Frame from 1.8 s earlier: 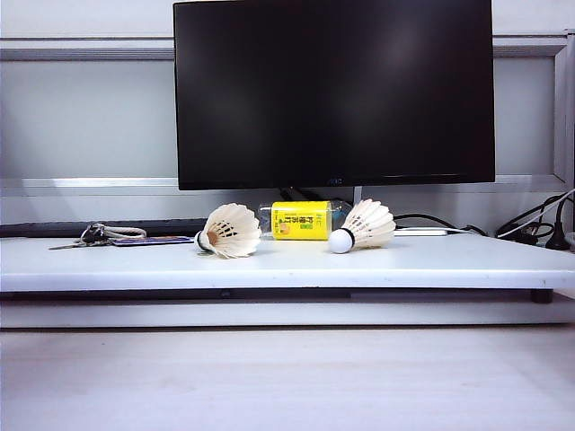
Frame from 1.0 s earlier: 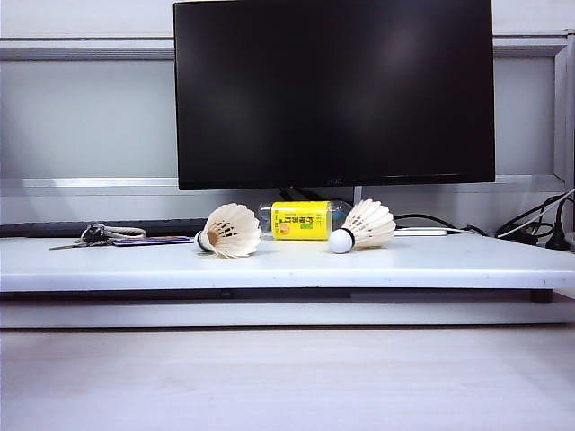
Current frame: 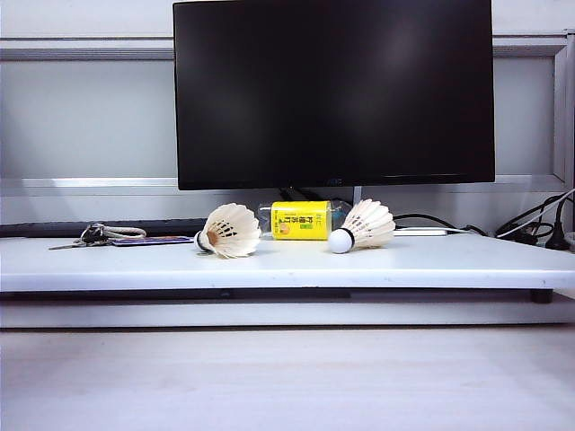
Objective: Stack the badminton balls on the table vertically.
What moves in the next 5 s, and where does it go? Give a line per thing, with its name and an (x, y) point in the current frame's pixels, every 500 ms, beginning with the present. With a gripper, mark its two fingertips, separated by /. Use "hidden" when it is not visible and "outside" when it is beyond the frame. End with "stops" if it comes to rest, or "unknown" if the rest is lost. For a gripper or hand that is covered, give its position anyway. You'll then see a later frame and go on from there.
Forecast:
robot's left gripper: outside outside outside outside outside/(2, 140) outside/(3, 138) outside/(3, 140) outside/(4, 140) outside/(3, 143) stops
robot's right gripper: outside outside outside (555, 70)/(557, 73) (485, 64)/(487, 66) (445, 122)/(446, 122) (388, 173)/(388, 171) (357, 210)/(357, 208) (345, 217)/(345, 215) (367, 227)/(359, 217) (345, 218)/(334, 206)

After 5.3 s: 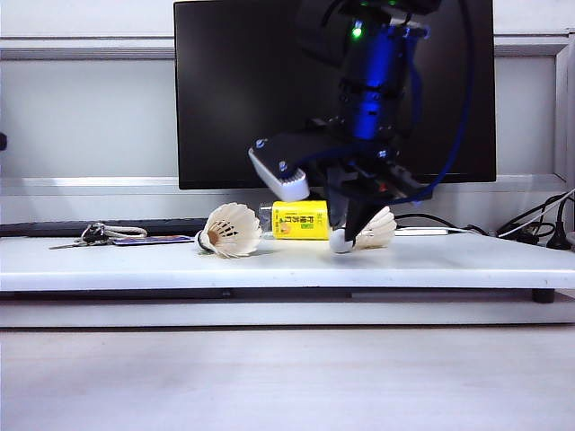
white feather shuttlecock: (364, 227) (364, 227) (364, 227) (364, 227) (364, 227) (363, 227) (361, 227) (362, 227) (365, 228) (354, 224) (329, 197)
robot's right gripper: (347, 239)/(333, 225) (358, 239)/(340, 222) (353, 232)/(333, 214) (351, 241)/(332, 223) (357, 249)/(338, 231) (355, 248)/(337, 230) (352, 251)/(334, 233) (352, 252)/(334, 234) (350, 254)/(334, 238) (341, 251)/(331, 237) (281, 191)/(285, 180)

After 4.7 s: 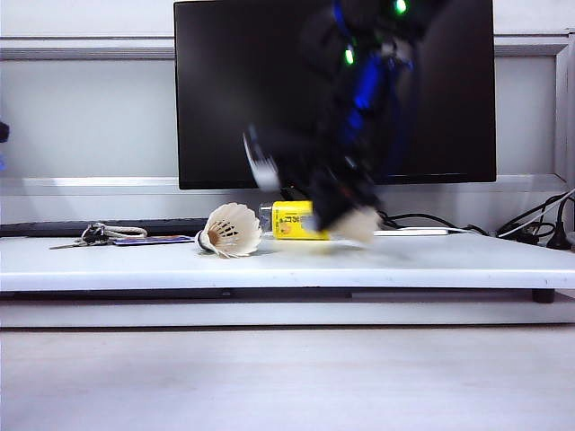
white feather shuttlecock: (348, 221) (319, 184) (295, 156) (305, 151) (340, 167) (363, 197) (365, 218) stops
robot's left gripper: (1, 166)/(1, 137) (1, 162)/outside (0, 161)/outside (0, 162)/outside outside/(2, 140) outside/(3, 144) outside/(3, 144) outside/(3, 144) outside/(2, 127) outside outside
robot's right gripper: (318, 234)/(313, 220) (274, 173)/(284, 168) (268, 125)/(282, 129) (286, 138)/(301, 144) (340, 152)/(357, 155) (351, 169)/(366, 172) (348, 190)/(368, 193) (345, 177)/(371, 180) (325, 115)/(350, 121) (278, 43)/(306, 70) (269, 69)/(301, 101)

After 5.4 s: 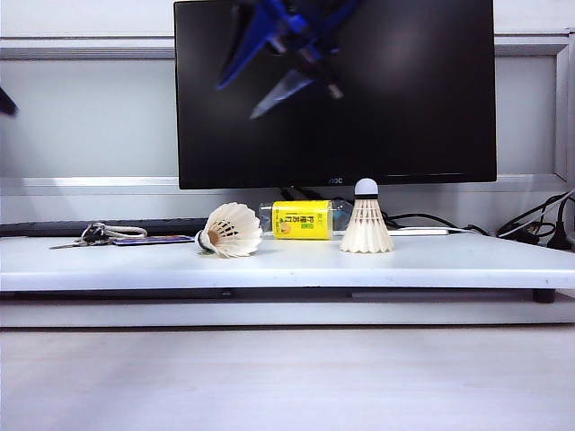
white feather shuttlecock: (229, 232) (229, 232) (229, 232) (229, 232) (229, 232) (229, 232) (230, 232) (232, 232) (233, 231) (242, 231) (252, 231)
robot's left gripper: (1, 141)/(24, 119) (21, 152)/(44, 136) (37, 131)/(59, 116) (31, 139)/(54, 123) (29, 142)/(51, 127) (28, 143)/(51, 127) (27, 144)/(50, 129) (27, 144)/(50, 129) (27, 145)/(49, 130) (24, 149)/(46, 134) (24, 149)/(46, 134)
robot's right gripper: (217, 87)/(252, 119) (211, 129)/(246, 155) (198, 139)/(231, 163) (178, 186)/(211, 205) (189, 202)/(222, 215) (188, 217)/(222, 230) (191, 230)/(225, 237) (189, 240)/(223, 243) (189, 243)/(219, 244) (203, 250)/(231, 250) (219, 227)/(254, 229)

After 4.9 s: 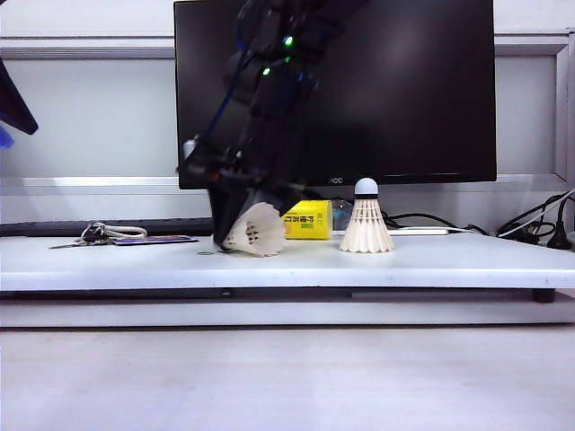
white feather shuttlecock: (252, 231) (252, 231) (252, 231) (252, 231) (252, 231) (252, 231) (252, 231) (254, 227) (244, 158) (252, 102) (272, 54)
robot's right gripper: (217, 245)/(246, 245) (210, 217)/(248, 221) (205, 223)/(240, 224) (200, 236)/(233, 235) (204, 239)/(232, 238) (206, 241)/(233, 241) (210, 246)/(230, 245) (214, 250)/(230, 249) (200, 170)/(217, 172) (221, 94)/(237, 103) (231, 48)/(247, 59)

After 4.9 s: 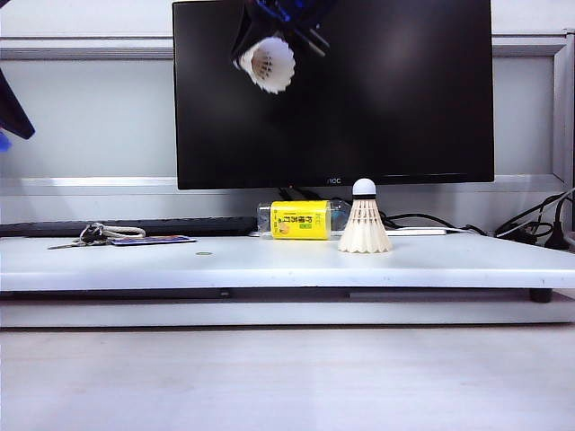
white feather shuttlecock: (267, 65) (289, 20) hidden hidden hidden hidden hidden hidden hidden (390, 52) (376, 100)
robot's left gripper: (21, 152)/(42, 138) (22, 151)/(43, 137) (23, 150)/(44, 136) (29, 146)/(49, 131) (36, 141)/(56, 124) (42, 135)/(61, 117) (49, 129)/(67, 109) (50, 129)/(67, 108) (49, 130)/(67, 110) (40, 138)/(59, 120) (36, 142)/(56, 124)
robot's right gripper: (229, 57)/(245, 67) (252, 6)/(268, 18) outside outside outside outside outside outside outside outside (353, 75)/(368, 81)

